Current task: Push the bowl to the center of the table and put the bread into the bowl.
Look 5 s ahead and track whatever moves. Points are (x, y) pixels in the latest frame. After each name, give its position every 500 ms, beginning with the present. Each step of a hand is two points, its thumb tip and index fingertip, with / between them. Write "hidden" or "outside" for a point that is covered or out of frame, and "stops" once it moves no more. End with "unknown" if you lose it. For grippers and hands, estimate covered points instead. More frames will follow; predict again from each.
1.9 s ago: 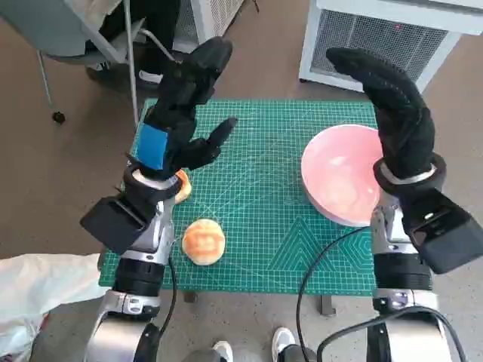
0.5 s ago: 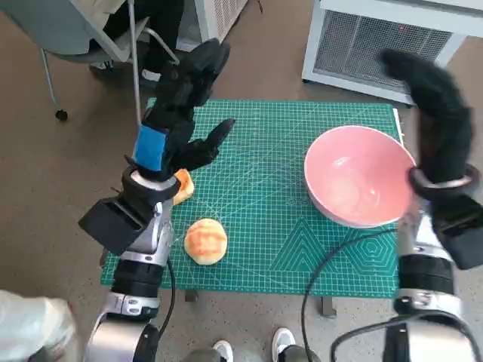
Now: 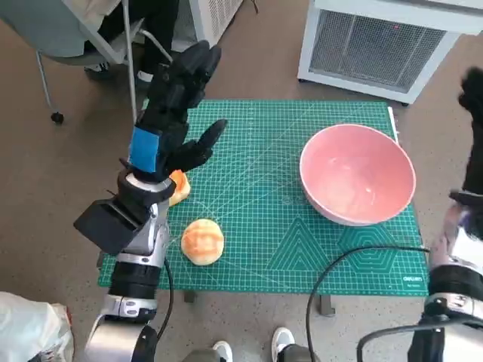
pink bowl: (358, 176) (358, 176) (358, 176) (342, 178) (318, 177) (298, 175) (290, 175) (283, 175) stops
hand on the left: (224, 121)/(217, 48) (223, 121)/(216, 48) (216, 121)/(208, 48) (208, 124)/(199, 51) (195, 127)/(183, 58) (183, 130)/(168, 61) (171, 137)/(156, 73) (157, 144)/(144, 86) (150, 173)/(145, 123) (155, 179)/(157, 135) (163, 185)/(169, 142)
hand on the right: (481, 98)/(469, 72) (481, 124)/(474, 108) (474, 137)/(439, 130) (436, 138)/(404, 134) (404, 130)/(374, 128) (385, 117)/(354, 118) (391, 99)/(357, 97) (402, 79)/(365, 75) (423, 67)/(364, 37) (394, 91)/(322, 59) (382, 103)/(312, 69)

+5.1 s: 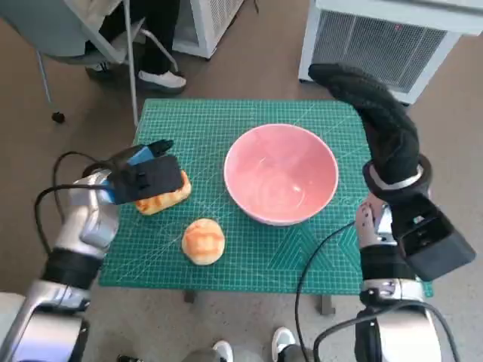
oblong bread loaf: (161, 192) (161, 192) (161, 192) (159, 175) (168, 150) (195, 120) (227, 123) (263, 147) (273, 167) (281, 183) (281, 183)
hand on the left: (165, 186)/(171, 143) (172, 195)/(186, 155) (171, 195)/(186, 159) (171, 181)/(187, 151) (184, 160)/(199, 132) (215, 135)/(230, 103) (248, 138)/(264, 108) (282, 161)/(300, 135) (274, 175)/(302, 138) (255, 184)/(296, 118) (220, 199)/(260, 130)
hand on the right: (381, 104)/(312, 70) (380, 109)/(311, 71) (379, 111)/(312, 72) (379, 112)/(312, 73) (380, 113)/(313, 74) (381, 114)/(315, 74) (384, 116)/(320, 76) (389, 118)/(325, 79) (391, 118)/(329, 79) (393, 118)/(332, 78) (394, 117)/(333, 78)

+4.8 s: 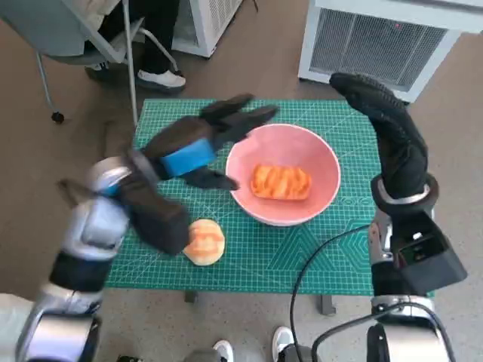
round bread bun: (203, 242) (203, 242) (203, 242) (203, 242) (203, 242) (203, 240) (203, 236) (208, 187) (246, 137) (272, 132) (273, 157)
hand on the left: (235, 186)/(275, 110) (197, 219)/(237, 160) (189, 238)/(229, 184) (195, 246)/(233, 197) (193, 248)/(230, 211) (192, 248)/(226, 217) (192, 246)/(222, 218) (193, 202)/(224, 168) (232, 155)/(261, 117) (263, 148)/(289, 115) (260, 166)/(291, 136)
hand on the right: (394, 117)/(333, 78) (394, 118)/(333, 79) (393, 116)/(332, 77) (394, 115)/(332, 76) (399, 113)/(336, 74) (401, 112)/(336, 74) (400, 112)/(335, 74) (399, 112)/(334, 75) (398, 112)/(334, 75) (399, 111)/(336, 73) (403, 108)/(340, 72)

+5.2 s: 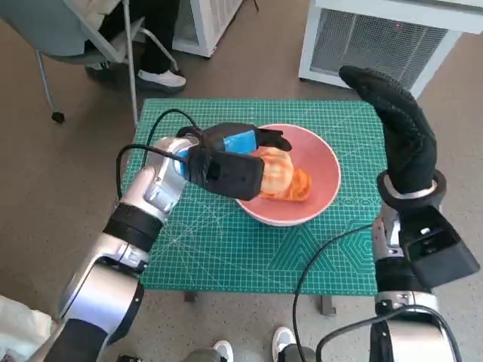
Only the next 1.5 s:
round bread bun: (272, 170) (274, 161) (280, 155) (280, 155)
hand on the left: (255, 175)/(290, 147) (272, 140)/(294, 75) (260, 108)/(257, 31) (237, 102)/(229, 21)
hand on the right: (405, 107)/(342, 72) (413, 102)/(349, 66) (426, 94)/(353, 53) (441, 89)/(353, 34)

